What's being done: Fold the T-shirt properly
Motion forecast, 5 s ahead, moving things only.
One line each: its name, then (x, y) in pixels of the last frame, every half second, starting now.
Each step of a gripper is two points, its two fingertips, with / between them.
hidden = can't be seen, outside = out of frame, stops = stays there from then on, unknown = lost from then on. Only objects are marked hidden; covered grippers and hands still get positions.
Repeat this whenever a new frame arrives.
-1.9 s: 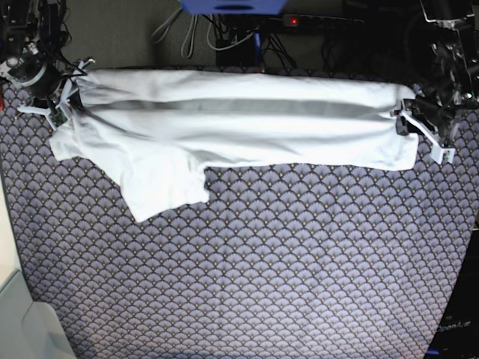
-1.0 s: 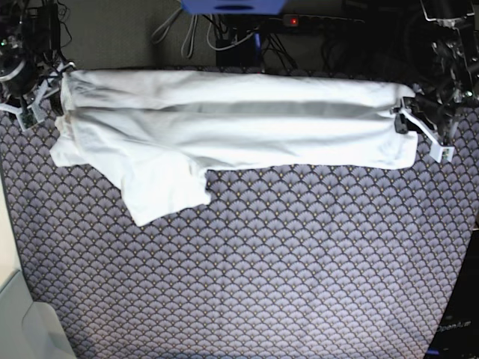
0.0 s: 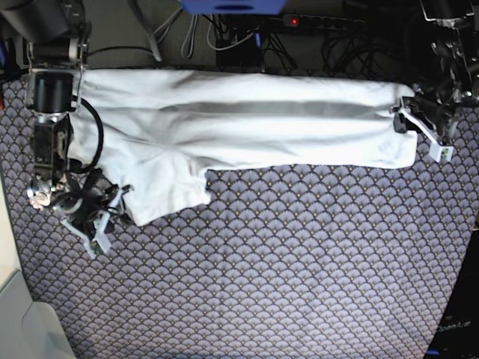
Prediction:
white T-shirt: (219, 131) (219, 131) (219, 131) (217, 129) (228, 121) (228, 121) (228, 120) (228, 120) (228, 120) (227, 120) (222, 124)
robot's left gripper: (411, 129)/(397, 129) (408, 128)/(395, 128) (409, 128)/(395, 128) (408, 127)/(394, 128) (408, 128)/(394, 128) (409, 127)/(395, 127) (413, 123)/(393, 122) (412, 122)/(393, 122) (409, 122)/(395, 123) (397, 123)/(392, 123) (377, 142)/(372, 141)
robot's right gripper: (130, 216)/(114, 224) (145, 202)/(129, 210) (139, 199)/(138, 200) (119, 191)/(117, 192) (89, 150)/(87, 150) (100, 121)/(99, 122) (105, 112)/(88, 121) (105, 121)/(85, 132) (109, 124)/(89, 135) (111, 127)/(91, 137) (121, 113)/(102, 121)

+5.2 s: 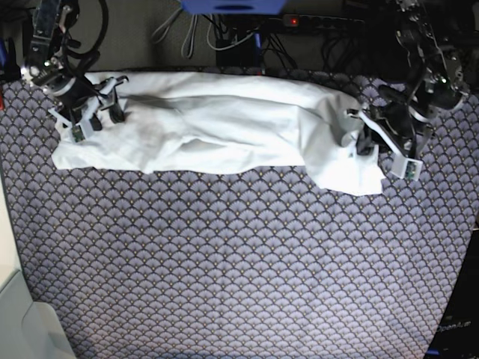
white T-shirt: (219, 127) (203, 127) (187, 127) (174, 127) stops
robot's left gripper: (367, 153)/(361, 152) (304, 158)/(299, 158) (205, 152)/(199, 152) (198, 154)/(192, 155) (188, 148)/(172, 149) (213, 152)/(198, 154) (242, 133)/(229, 137) (246, 122)/(233, 124) (269, 132)/(257, 137) stops
robot's right gripper: (121, 115)/(103, 123) (121, 115)/(103, 123) (121, 116)/(102, 123) (120, 116)/(102, 123) (120, 116)/(102, 123) (120, 118)/(102, 126) (123, 118)/(104, 126) (121, 118)/(103, 126) (95, 136)/(75, 145) (78, 132)/(52, 137) (74, 126)/(52, 126)

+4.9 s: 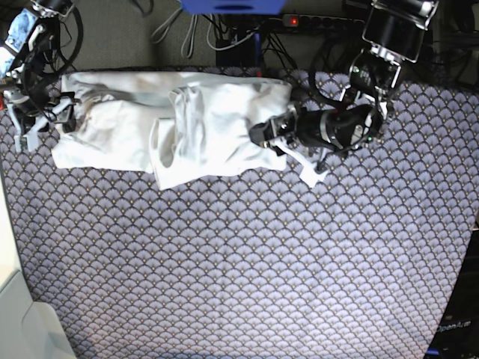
white T-shirt: (172, 126) (172, 126) (172, 126) (172, 126) (178, 126) (199, 126) (220, 127) (228, 126) (234, 127) (242, 130) (235, 121)
robot's left gripper: (270, 132)/(258, 138) (269, 133)/(258, 138) (270, 133)/(258, 138) (270, 133)/(258, 138) (270, 133)/(259, 138) (270, 133)/(259, 138) (269, 134)/(258, 139) (272, 143)/(262, 147) (339, 155)/(335, 159) (359, 152)/(359, 152) (360, 153)/(360, 153)
robot's right gripper: (73, 127)/(50, 127) (85, 123)/(63, 122) (77, 124)/(74, 124) (74, 131)/(71, 131) (92, 141)/(88, 142) (165, 150)/(162, 153) (221, 142)/(218, 145) (257, 146)/(255, 149) (273, 142)/(271, 144) (288, 142)/(279, 147) (281, 118)/(271, 127)

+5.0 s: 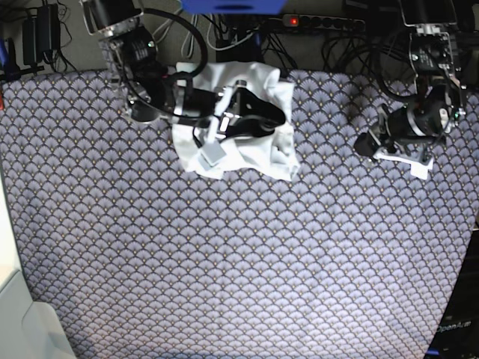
white T-shirt: (235, 121) (232, 120) (234, 120) (239, 117) (256, 119) stops
robot's left gripper: (360, 153)/(360, 153) (356, 160)/(355, 160) (356, 160)/(355, 161) (355, 160)/(355, 160) (353, 165)/(353, 165) (325, 158)/(320, 164) (281, 139)/(275, 145) (292, 129)/(279, 144) (305, 127)/(289, 143) (292, 125)/(272, 138) (282, 126)/(280, 127)
robot's right gripper: (281, 118)/(271, 127) (269, 114)/(259, 122) (262, 113)/(254, 125) (270, 101)/(265, 106) (275, 101)/(269, 107) (247, 120)/(241, 127) (239, 123)/(233, 128) (239, 123)/(233, 128) stops

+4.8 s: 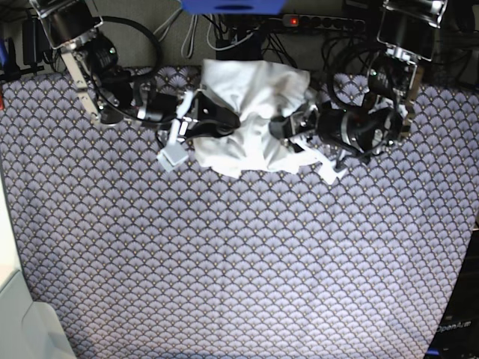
white T-shirt: (254, 117) (255, 117) (255, 117) (255, 117) (253, 117) (250, 117) (240, 129) (222, 148) (205, 161) (195, 164) (190, 167)
robot's left gripper: (287, 125)/(273, 130) (283, 126)/(281, 126) (312, 131)/(295, 136) (314, 125)/(287, 135) (297, 122)/(272, 128) (290, 118)/(281, 120) (280, 139)/(273, 139) (259, 164)/(253, 161) (220, 203)/(216, 197) (199, 204)/(197, 198) (193, 206)/(191, 200)
robot's right gripper: (235, 123)/(229, 129) (235, 126)/(229, 131) (234, 126)/(228, 131) (234, 126)/(228, 132) (234, 126)/(228, 132) (234, 127)/(228, 132) (180, 150)/(174, 155) (100, 160)/(93, 161) (73, 150)/(66, 150) stops

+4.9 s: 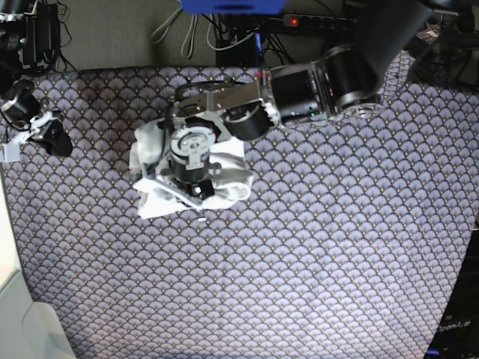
white T-shirt: (190, 166) (191, 170) (192, 172) (192, 172) (192, 172) (192, 173) (192, 175) stops
robot's left gripper: (193, 206)/(191, 200) (195, 214)/(189, 194) (195, 242)/(181, 212) (303, 259)/(275, 246) (389, 186)/(388, 186) (396, 145)/(396, 145) (391, 144)/(391, 144) (366, 164)/(366, 164) (274, 212)/(274, 212) (252, 210)/(252, 210) (254, 208)/(254, 207)
robot's right gripper: (70, 153)/(64, 153) (72, 152)/(65, 152) (72, 152)/(65, 152) (76, 153)/(70, 154) (153, 177)/(146, 182) (183, 183)/(177, 188) (168, 206)/(161, 210) (153, 211)/(145, 216) (175, 167)/(167, 174) (175, 154)/(167, 160) (170, 143)/(164, 147)

